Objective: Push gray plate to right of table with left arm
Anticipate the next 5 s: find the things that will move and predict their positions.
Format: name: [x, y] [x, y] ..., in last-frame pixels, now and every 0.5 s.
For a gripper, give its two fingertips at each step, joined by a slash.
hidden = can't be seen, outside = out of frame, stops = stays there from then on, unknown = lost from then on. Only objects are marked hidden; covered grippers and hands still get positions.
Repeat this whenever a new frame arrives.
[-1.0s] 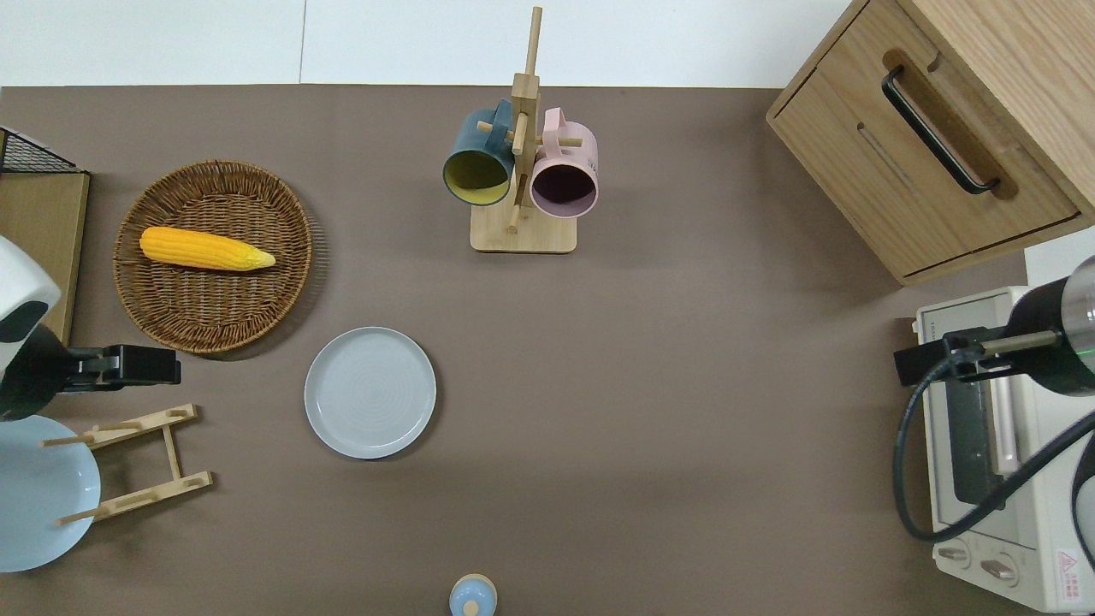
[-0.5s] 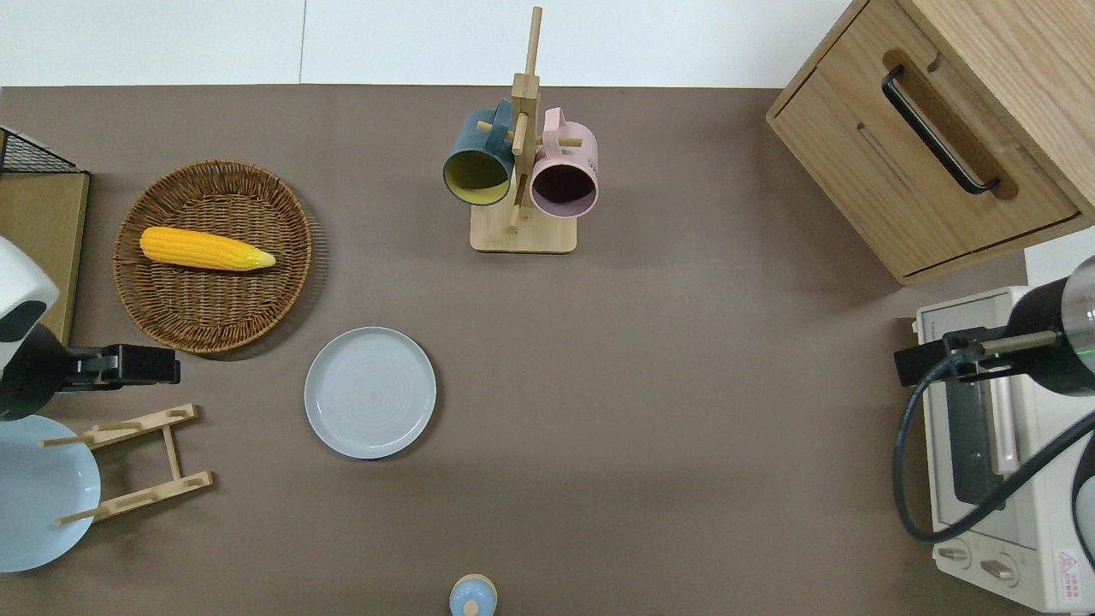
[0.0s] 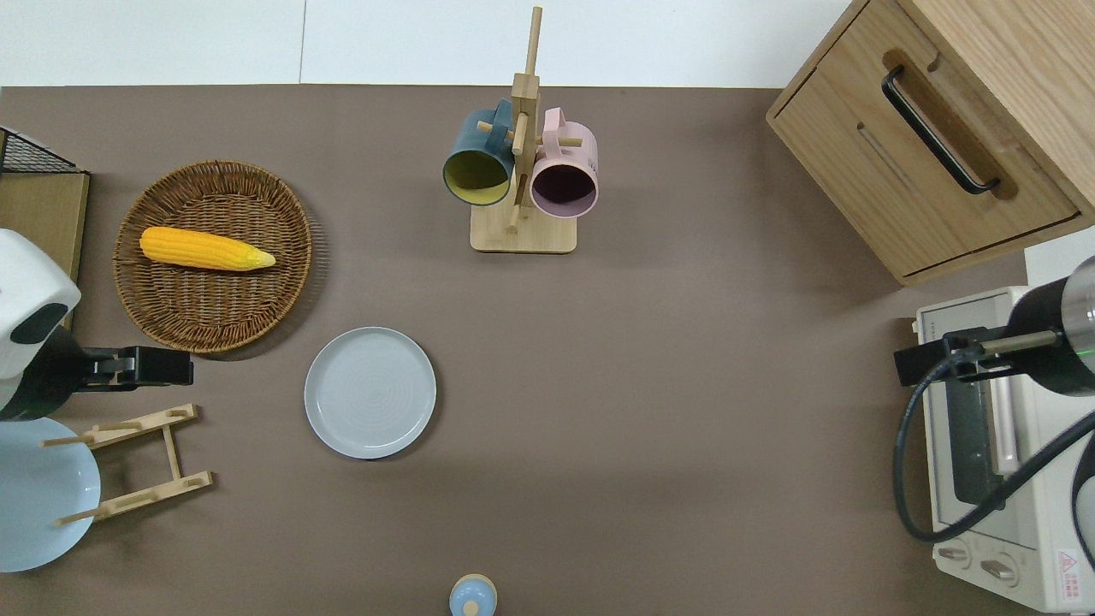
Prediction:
gray plate: [370, 392] [370, 392] [370, 392] [370, 392] [370, 392] [370, 392] [370, 392] [371, 388] [384, 379] [447, 383] [526, 389]
robot's left gripper: [188, 375]/[95, 383] [205, 377]/[117, 386] [251, 375]/[175, 384] [282, 370]/[215, 384] [317, 371]/[257, 384] [325, 376]/[269, 389] [332, 382]/[281, 394] [320, 390]/[305, 394] [325, 391]/[322, 392] [391, 398]/[389, 398] [468, 404]/[466, 404]

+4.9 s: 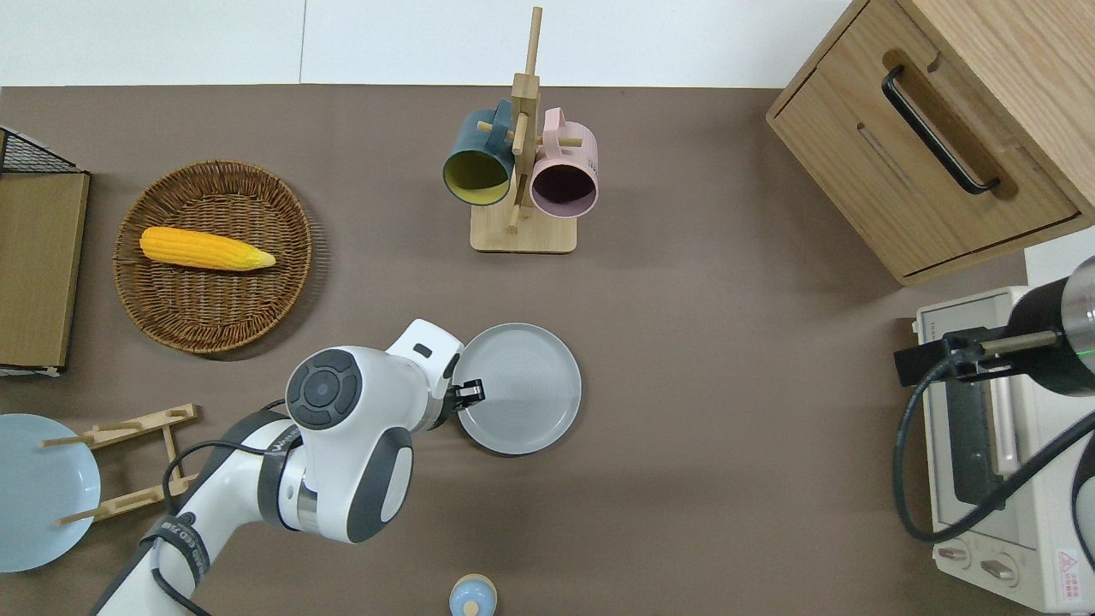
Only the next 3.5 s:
gray plate: [517, 388] [588, 394] [647, 404] [650, 402] stops
robot's left gripper: [459, 403]/[457, 404] [538, 411]/[536, 411] [592, 418]/[590, 419] [610, 411]/[585, 419] [574, 391]/[515, 405] [418, 359]/[351, 368] [317, 360]/[241, 368] [241, 361]/[153, 373]

